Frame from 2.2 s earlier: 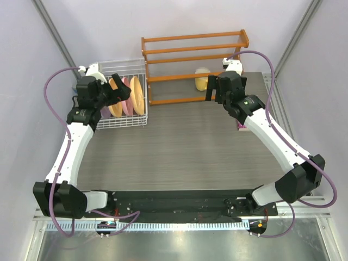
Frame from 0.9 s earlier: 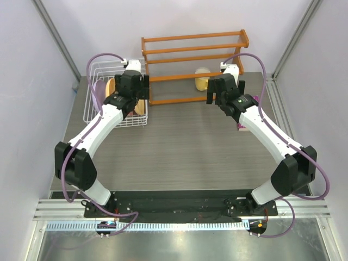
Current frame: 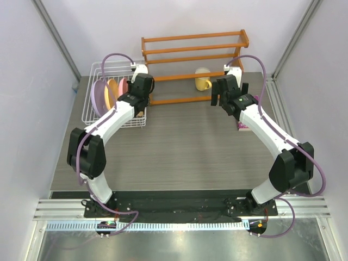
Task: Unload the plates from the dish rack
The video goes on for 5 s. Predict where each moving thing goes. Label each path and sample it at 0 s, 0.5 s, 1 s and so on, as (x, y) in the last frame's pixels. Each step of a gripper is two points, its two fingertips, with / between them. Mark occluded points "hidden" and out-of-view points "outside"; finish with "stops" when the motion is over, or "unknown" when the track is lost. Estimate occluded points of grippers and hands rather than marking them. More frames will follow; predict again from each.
yellow plate: (136, 96) (136, 93) (147, 94) (166, 104) (182, 117) (183, 114) (190, 114) (203, 117) (208, 128) (207, 137) (206, 139)
robot's left gripper: (132, 93)/(132, 93) (134, 89)/(134, 89) (131, 81)/(131, 81) (149, 98)/(149, 98) (164, 109)/(164, 109) (165, 110)/(165, 110) (165, 109)/(165, 109) (151, 111)/(169, 109) (139, 110)/(158, 107) (126, 108)/(146, 105) (112, 106)/(130, 102)
robot's right gripper: (218, 100)/(238, 101) (218, 100)/(238, 101) (219, 101)/(239, 102) (209, 99)/(227, 102) (199, 110)/(214, 114) (200, 117)/(213, 121) (200, 117)/(204, 118) (218, 120)/(219, 120) (225, 132)/(226, 133) (219, 137)/(227, 139) (227, 129)/(240, 133)

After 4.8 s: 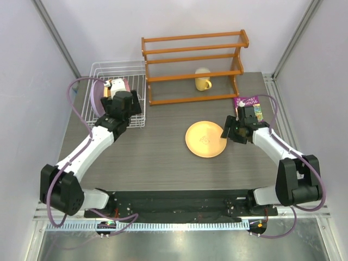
pink plate: (125, 97) hidden (122, 98) (124, 89) (154, 89) (183, 97) (192, 108) (191, 109) (201, 120) (205, 129) (204, 134)
robot's left gripper: (114, 109)/(134, 104) (114, 100)/(126, 98) (114, 100)/(114, 100) (119, 89)/(119, 89) (141, 88)/(141, 88) (166, 98)/(167, 98) (173, 109)/(173, 109) (166, 113)/(173, 112) (148, 108)/(167, 106) (127, 104)/(147, 105) (124, 105)/(144, 106)
robot's right gripper: (222, 136)/(234, 140) (229, 129)/(241, 133) (229, 130)/(241, 134) (229, 130)/(242, 134) (228, 121)/(242, 125) (211, 115)/(225, 118) (204, 115)/(217, 118) (208, 113)/(209, 113) (224, 122)/(225, 122) (225, 134)/(225, 134) (223, 139)/(224, 139)

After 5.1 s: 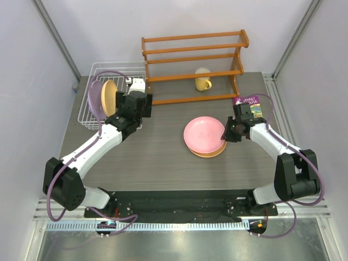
yellow plate: (110, 99) (110, 99) (110, 99) (110, 99) (110, 99) (109, 96) (113, 86) (138, 85) (159, 93) (170, 110) (177, 114)
robot's left gripper: (123, 105)/(143, 106) (113, 105)/(133, 105) (101, 98)/(120, 97) (97, 100)/(111, 99) (101, 101)/(101, 101) (100, 97)/(100, 97) (101, 85)/(101, 85) (119, 85)/(119, 85) (142, 96)/(142, 96) (152, 113)/(153, 113) (159, 116)/(159, 116)
robot's right gripper: (222, 138)/(224, 139) (221, 136)/(233, 140) (224, 133)/(237, 137) (225, 134)/(236, 137) (225, 135)/(235, 138) (225, 135)/(235, 138) (225, 135)/(235, 137) (222, 131)/(234, 134) (207, 121)/(220, 124) (200, 112)/(212, 114) (194, 116)/(203, 117)

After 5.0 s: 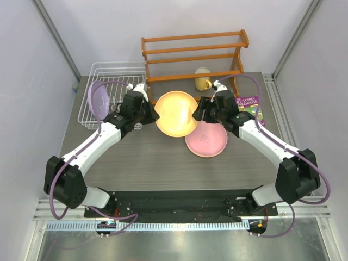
yellow plate: (177, 114) (177, 114) (197, 114) (206, 128) (206, 135) (207, 137) stops
purple plate: (98, 100) (98, 100) (98, 100) (98, 100) (98, 100) (98, 100) (98, 100) hidden hidden (100, 94) (104, 91)
robot's left gripper: (158, 116)/(158, 116) (159, 117)/(159, 117) (147, 116)/(164, 114) (124, 108)/(145, 107) (118, 107)/(138, 106) (102, 102)/(122, 100) (82, 102)/(101, 98) (89, 105)/(95, 104) (90, 104)/(90, 104) (92, 100)/(92, 100) (92, 93)/(92, 93)
robot's right gripper: (193, 115)/(204, 116) (198, 115)/(198, 115) (217, 116)/(217, 116) (227, 132)/(227, 132) (223, 137)/(226, 138) (222, 136)/(233, 139) (224, 133)/(236, 136) stops

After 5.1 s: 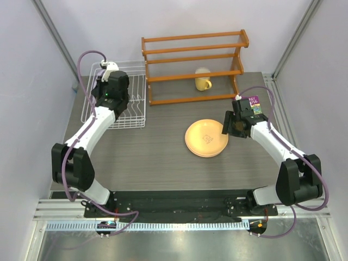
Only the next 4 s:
purple plate: (105, 90) (132, 85) (159, 100) (178, 113) (185, 115) (199, 116) (209, 125) (208, 133) (207, 135)
robot's left gripper: (93, 92)/(93, 92) (111, 90)/(111, 90) (145, 112)/(145, 112) (159, 117)/(159, 117) (162, 119)/(163, 119) (144, 116)/(159, 115) (118, 115)/(136, 113) (111, 116)/(132, 112) (111, 117)/(132, 112)
robot's right gripper: (224, 133)/(235, 135) (222, 122)/(238, 125) (204, 111)/(219, 114) (195, 114)/(207, 117) (199, 117)/(199, 117) (223, 116)/(224, 117) (226, 130)/(227, 130) (220, 133)/(229, 136) (226, 127)/(244, 132)

